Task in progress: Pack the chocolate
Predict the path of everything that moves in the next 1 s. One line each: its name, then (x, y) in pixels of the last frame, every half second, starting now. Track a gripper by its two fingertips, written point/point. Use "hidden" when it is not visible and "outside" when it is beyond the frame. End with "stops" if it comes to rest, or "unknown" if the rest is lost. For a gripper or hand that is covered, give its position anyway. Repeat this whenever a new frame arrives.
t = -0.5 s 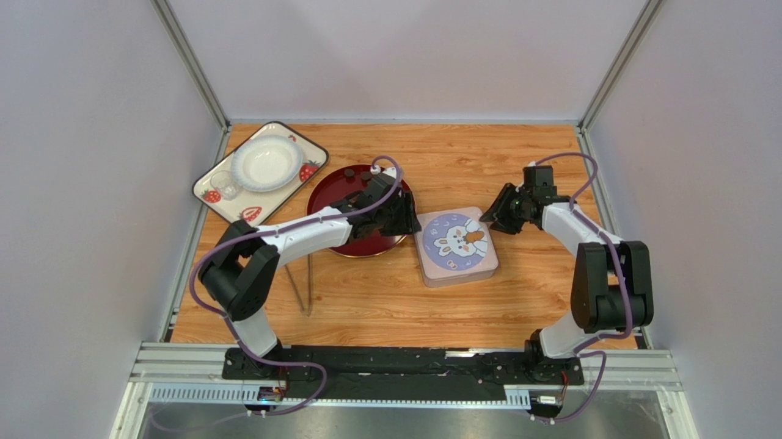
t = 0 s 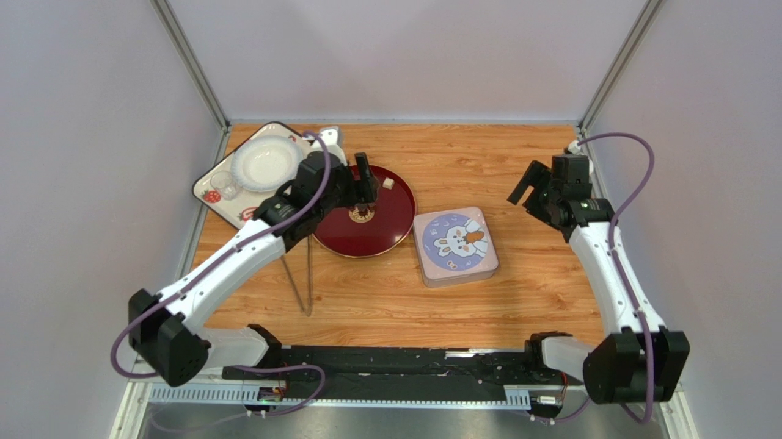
robot's left gripper: (346, 185)/(376, 182) (223, 195)/(264, 188) (170, 236)/(211, 227)
robot's right gripper: (512, 196)/(540, 212) (578, 200)/(615, 224) (600, 221)/(642, 243)

